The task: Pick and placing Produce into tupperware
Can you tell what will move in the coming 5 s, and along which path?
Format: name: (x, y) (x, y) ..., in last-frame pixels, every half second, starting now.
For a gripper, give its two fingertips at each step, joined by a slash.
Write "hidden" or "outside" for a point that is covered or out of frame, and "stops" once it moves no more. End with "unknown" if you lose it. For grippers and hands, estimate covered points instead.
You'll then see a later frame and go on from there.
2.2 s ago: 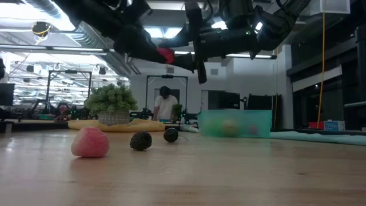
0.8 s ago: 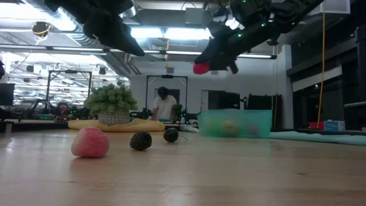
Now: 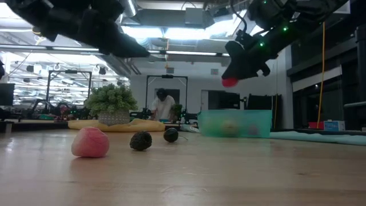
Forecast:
red strawberry: (230, 81) (236, 86) (240, 83) (240, 91) (239, 103) (237, 114) (237, 122) hidden hidden hidden hidden
robot's right gripper: (223, 78)/(230, 80) (229, 85)/(236, 87) (233, 80)/(240, 83) (237, 84)/(243, 86) (231, 90)/(237, 91) (229, 112)/(235, 112) (230, 114)/(236, 114) (230, 120)/(236, 120) (229, 120)/(238, 120) (220, 89)/(227, 90) (220, 49)/(226, 54)

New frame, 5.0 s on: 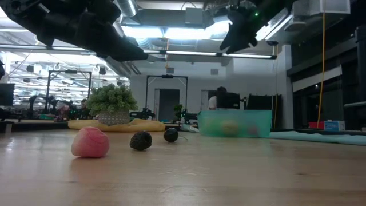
dark cherry with stem: (171, 135) (171, 135) (171, 135) (171, 135) (171, 135) (171, 135) (171, 135) (171, 135) (171, 135) (170, 130) (171, 101)
robot's left gripper: (148, 57)/(143, 54) (147, 53)/(140, 48) (146, 54)/(140, 47) (146, 54)/(140, 47) (141, 55)/(133, 46) (137, 53)/(128, 43) stops
robot's right gripper: (220, 49)/(226, 54) (220, 72)/(222, 76) (225, 54)/(223, 63) (224, 59)/(224, 69) (215, 85)/(210, 89) (192, 133)/(187, 130) (186, 144)/(180, 139) (184, 143)/(181, 141) (182, 142)/(181, 140) (181, 141)/(181, 141) (176, 106)/(176, 106)

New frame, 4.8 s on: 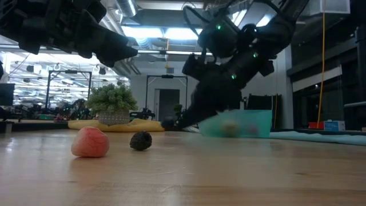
dark cherry with stem: (168, 124) (177, 68) (212, 53) (229, 56) (238, 66) (243, 72) (241, 72) (237, 79) (237, 81) (240, 78) (240, 86)
robot's right gripper: (178, 130)/(178, 130) (185, 75)/(185, 75) (216, 59)/(216, 59) (234, 63)/(234, 63) (240, 72)/(240, 72) (245, 77)/(245, 77) (241, 76)/(241, 76) (235, 83)/(235, 83) (243, 86)/(243, 86) (245, 78)/(245, 78) (247, 85)/(247, 85)

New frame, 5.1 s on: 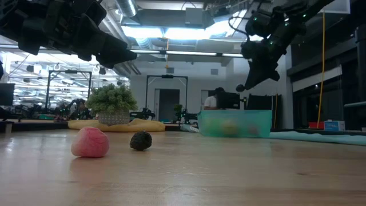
dark cherry with stem: (240, 88) (250, 118) (247, 125) (243, 131) stops
robot's left gripper: (137, 56)/(127, 48) (136, 57)/(127, 48) (137, 57)/(127, 48) (137, 57)/(127, 48) (137, 56)/(128, 47) (136, 50)/(128, 43) (131, 56)/(120, 47) (106, 50)/(79, 37) (99, 52)/(73, 37) (96, 72)/(76, 57) (99, 111)/(87, 107)
robot's right gripper: (246, 88)/(246, 88) (248, 112)/(248, 112) (253, 127)/(253, 127) (241, 118)/(242, 119) (233, 102)/(234, 105) (204, 79)/(205, 82) (218, 74)/(217, 76) (228, 63)/(226, 66) (228, 61)/(226, 65) (231, 56)/(228, 59) (253, 49)/(247, 54)

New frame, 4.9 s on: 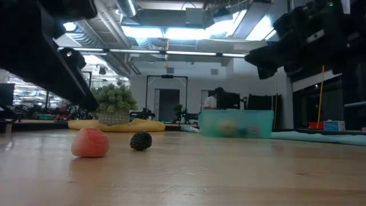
pink peach: (90, 142) (90, 142) (90, 142) (90, 142) (92, 142) (91, 142) (89, 141) (108, 113) (131, 78) (155, 43) (182, 52)
robot's left gripper: (99, 109)/(86, 103) (101, 110)/(88, 105) (102, 111)/(91, 105) (97, 138)/(83, 140) (104, 149)/(95, 154) (102, 151)/(95, 153) (100, 152)/(94, 154) (131, 93)/(127, 90) (153, 36)/(150, 32) (162, 42)/(161, 39) (190, 56)/(190, 56)
robot's right gripper: (250, 55)/(245, 59) (257, 34)/(250, 39) (262, 27)/(254, 33) (262, 28)/(254, 34) (262, 29)/(254, 34) (262, 29)/(254, 35) (262, 29)/(254, 35) (262, 27)/(254, 35) (262, 28)/(254, 35) (258, 30)/(252, 39) (248, 36)/(241, 54)

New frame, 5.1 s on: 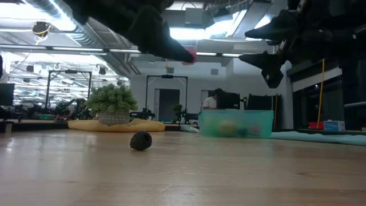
pink peach: (188, 56) (194, 54) (194, 57) (194, 57) (194, 57) (196, 56) (198, 55) (200, 55) (207, 61) (217, 73) (225, 82)
robot's left gripper: (192, 61)/(192, 61) (199, 58)/(199, 58) (198, 60)/(199, 60) (198, 60)/(198, 60) (198, 60)/(198, 60) (198, 59)/(198, 60) (180, 54)/(180, 54) (164, 52)/(163, 51) (165, 54)/(164, 53) (164, 62)/(164, 62) (163, 62)/(164, 62)
robot's right gripper: (246, 36)/(239, 57) (207, 46)/(206, 67) (188, 44)/(188, 65) (188, 47)/(188, 63) (188, 50)/(188, 61) (188, 51)/(188, 61) (190, 49)/(189, 58) (195, 47)/(193, 54) (194, 62)/(194, 66) (205, 83)/(208, 85) (219, 84)/(223, 84)

